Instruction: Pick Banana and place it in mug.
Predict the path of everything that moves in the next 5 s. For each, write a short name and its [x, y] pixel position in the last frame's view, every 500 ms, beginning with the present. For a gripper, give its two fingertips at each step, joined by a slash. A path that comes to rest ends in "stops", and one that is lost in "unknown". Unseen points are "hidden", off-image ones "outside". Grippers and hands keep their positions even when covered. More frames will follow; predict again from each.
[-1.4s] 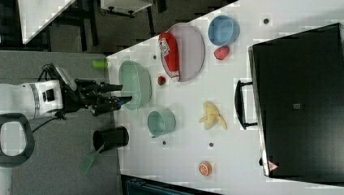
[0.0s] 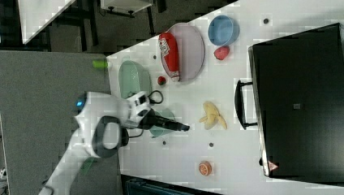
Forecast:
yellow peeled toy banana: [213, 115] [213, 115] [213, 117] [214, 119] [207, 117] [189, 120] [163, 126] [136, 133] [130, 137] [144, 138] [159, 140]
black robot gripper: [189, 128]/[186, 128] [204, 118]/[201, 117] [221, 111]/[216, 110] [221, 115]/[217, 114] [213, 113]/[210, 113] [195, 115]/[192, 116] [169, 122]/[166, 123] [143, 129]/[141, 129] [135, 132]/[132, 133] [146, 131]/[143, 132] [157, 130]/[153, 131]

